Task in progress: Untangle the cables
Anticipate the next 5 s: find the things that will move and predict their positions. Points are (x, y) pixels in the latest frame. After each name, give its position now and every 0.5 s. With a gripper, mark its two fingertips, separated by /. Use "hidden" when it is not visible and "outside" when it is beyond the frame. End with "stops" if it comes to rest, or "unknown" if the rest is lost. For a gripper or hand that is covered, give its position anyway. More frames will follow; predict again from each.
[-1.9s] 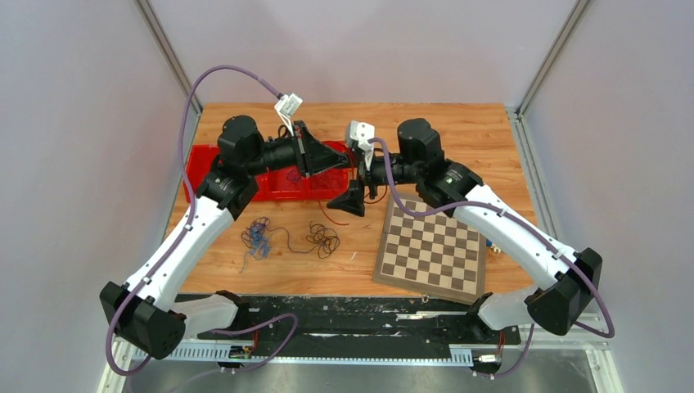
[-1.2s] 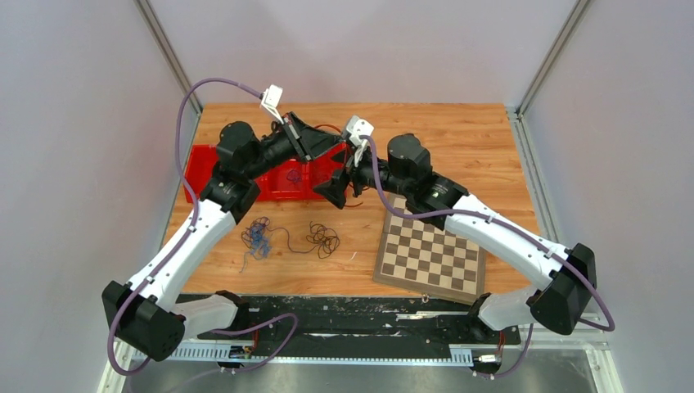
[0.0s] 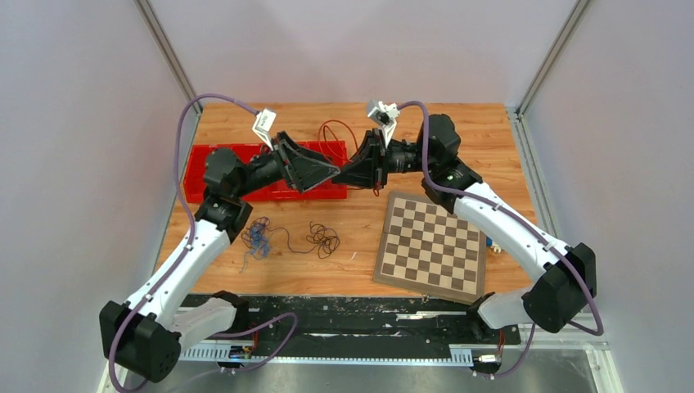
red cable: (342, 150) (332, 159) (324, 167) (324, 161) (325, 153) (323, 165) (324, 171) stops
robot's left gripper: (332, 158)/(339, 167) (340, 135)/(341, 138) (335, 136)/(335, 136) (323, 132)/(323, 132) (325, 114)/(325, 114) (334, 124)/(334, 124) (333, 143)/(333, 143) (319, 134)/(341, 138) (321, 132)/(339, 140) (318, 149)/(328, 156) (305, 208)/(316, 222)
robot's right gripper: (330, 181)/(330, 180) (321, 193)/(321, 192) (337, 189)/(339, 171) (374, 166)/(386, 151) (380, 167)/(392, 153) (382, 168)/(395, 155) (383, 171)/(394, 158) (382, 172)/(394, 159) (381, 170)/(392, 160) (364, 173)/(372, 167) (357, 210)/(366, 202)

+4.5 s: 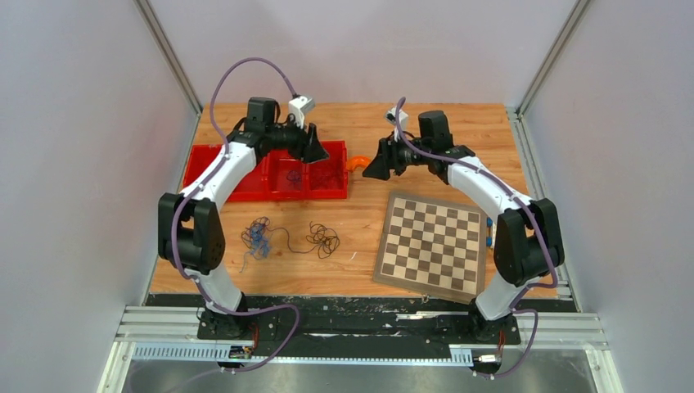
dark brown cable: (322, 239) (324, 232) (327, 225) (327, 216) (312, 183) (266, 119) (238, 120) (236, 124) (234, 140) (249, 174) (250, 178)
purple cable: (275, 236) (276, 234) (276, 232) (277, 230) (279, 232) (297, 245) stops
robot's left gripper: (319, 148)/(329, 156) (305, 206)/(316, 221) (326, 238)/(327, 238) (331, 206)/(331, 206) (314, 168)/(314, 168) (267, 103)/(267, 103) (240, 98)/(240, 98) (235, 108)/(235, 108) (236, 122)/(236, 122) (231, 146)/(247, 146) (241, 194)/(255, 202)
robot's right gripper: (364, 173)/(372, 167) (357, 209)/(366, 201) (362, 217)/(375, 199) (332, 226)/(334, 189) (313, 215)/(314, 211) (326, 243)/(327, 238) (330, 243)/(335, 224) (341, 200)/(354, 174) (344, 185)/(360, 159) (345, 187)/(358, 164) (340, 208)/(347, 186)

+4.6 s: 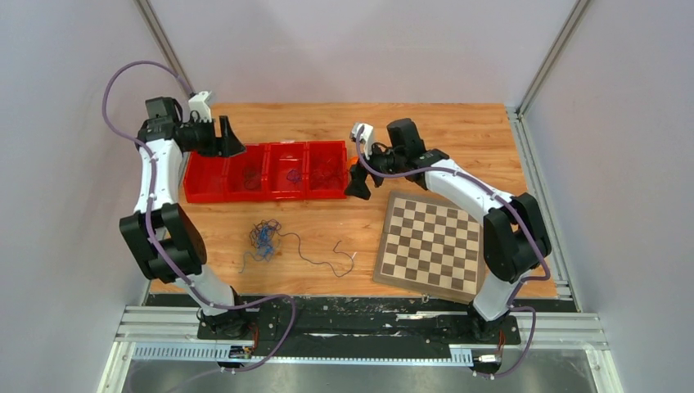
purple cable: (297, 245) (297, 245) (297, 245) (297, 245) (302, 234) (344, 197) (354, 155) (320, 145) (311, 150) (317, 142) (319, 128)
blue cable: (262, 243) (262, 243) (262, 243) (262, 243) (266, 243) (338, 226) (390, 215) hidden (389, 213) stops
pale lavender cable: (258, 251) (258, 251) (258, 251) (258, 251) (260, 250) (331, 233) (383, 220) hidden (382, 219) stops
dark brown cable: (264, 233) (264, 233) (264, 233) hidden (276, 232) (339, 217) (366, 186) (326, 175) (314, 176) (322, 175) (334, 194)
robot's left gripper: (227, 148)/(245, 149) (253, 217)/(265, 225) (261, 226)/(272, 234) (312, 245)/(312, 264) (335, 261)/(335, 261) (364, 150)/(364, 150) (355, 132)/(355, 132) (306, 57)/(306, 57) (303, 58)/(303, 58) (318, 77)/(318, 77) (304, 41)/(304, 41)
robot's right gripper: (344, 193)/(355, 169) (337, 220)/(343, 197) (344, 245)/(348, 226) (367, 232)/(375, 217) (375, 214)/(386, 199) (365, 199)/(378, 174) (345, 203)/(348, 195) (352, 218)/(352, 217) (351, 228)/(361, 202) (302, 165)/(312, 130) (316, 194)/(316, 192)

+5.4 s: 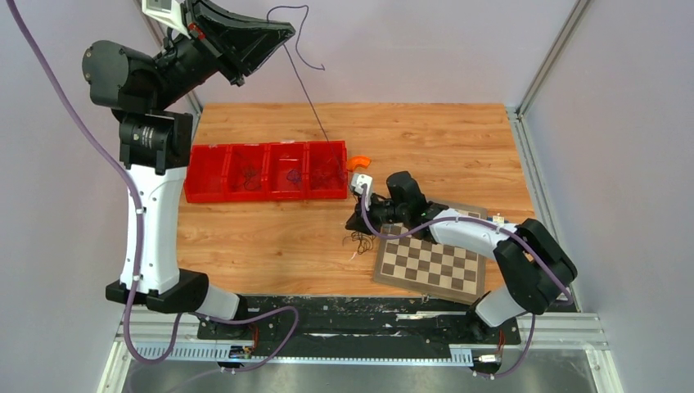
purple cable: (319, 122) (316, 121) (304, 178) (320, 248) (320, 248) (319, 247) (302, 216) (307, 232) stops
dark brown cable: (361, 241) (377, 238) (373, 214) (363, 214) (363, 221) (364, 220) (377, 213) stops
robot's left gripper: (289, 24)/(289, 24) outside (251, 141)/(251, 141) (281, 207)/(295, 229) (320, 180)/(327, 199) (332, 184)/(332, 184) (298, 131)/(298, 131) (292, 215)/(292, 215) (286, 229)/(295, 252) (299, 238)/(304, 258) (289, 218)/(289, 218)
robot's right gripper: (346, 227)/(346, 224) (361, 241)/(362, 238) (359, 221)/(359, 220) (348, 222)/(348, 221) (340, 225)/(340, 224) (343, 223)/(343, 222) (371, 224)/(371, 224) (372, 218)/(373, 217) stops

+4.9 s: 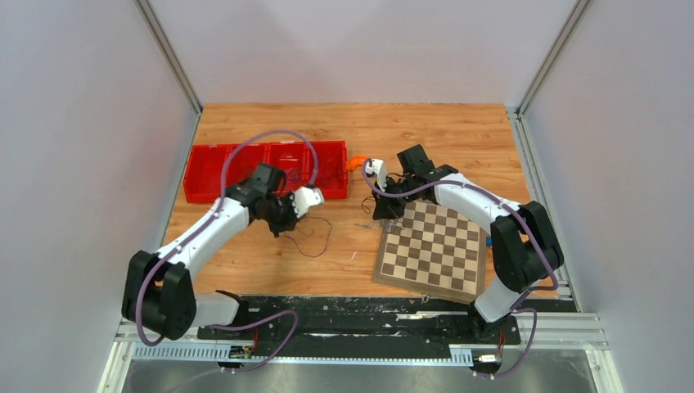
purple cable: (309, 233) (277, 215) (268, 183) (277, 185) (284, 185) stops
blue cable: hidden hidden hidden hidden (393, 213) (392, 211) (390, 210) (384, 208) (358, 201) (354, 201) (354, 219)
pale lavender cable: (381, 221) (381, 221) (381, 221) (381, 221) (381, 221) (383, 217) (385, 214) (381, 208) (355, 193) (349, 182) (339, 147)
dark brown cable: (377, 211) (377, 211) (378, 212) (380, 216) (381, 220) (377, 222) stops
robot's left gripper: (293, 229)/(293, 229) (275, 202)/(275, 202) (277, 156)/(277, 156) (290, 174)/(290, 174) (273, 158)/(299, 159) (271, 140)/(297, 149) (280, 144)/(304, 154) (284, 139)/(306, 150) (308, 152)/(321, 172) (349, 171)/(353, 183) (321, 215)/(325, 224)
robot's right gripper: (373, 217)/(374, 216) (374, 217)/(374, 216) (375, 216)/(376, 215) (379, 209)/(380, 208) (379, 207)/(381, 202) (382, 206)/(389, 194) (394, 211)/(402, 197) (398, 211)/(399, 210) (372, 182)/(372, 181) (346, 153)/(347, 152) (356, 108)/(356, 107)

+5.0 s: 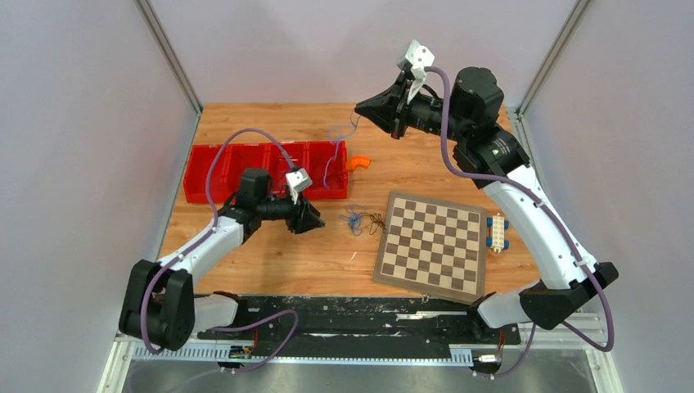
pale lavender cable: (339, 147) (335, 163) (310, 176) (293, 168) (246, 152) (208, 161) (199, 165) (203, 170) (207, 168) (209, 162) (211, 157)
robot's left gripper: (320, 215)/(325, 224) (305, 160)/(318, 189) (323, 164)/(323, 164) (304, 142)/(304, 142) (246, 124)/(246, 124) (192, 150)/(192, 150) (179, 160)/(179, 160) (206, 150)/(206, 150) (216, 131)/(216, 131) (220, 154)/(220, 154) (193, 147)/(193, 147)
robot's right gripper: (356, 108)/(356, 107) (347, 126)/(348, 125) (328, 150)/(328, 149) (312, 180)/(312, 179) (330, 177)/(340, 153) (348, 176)/(362, 154) (355, 174)/(370, 153) (358, 174)/(373, 154) stops

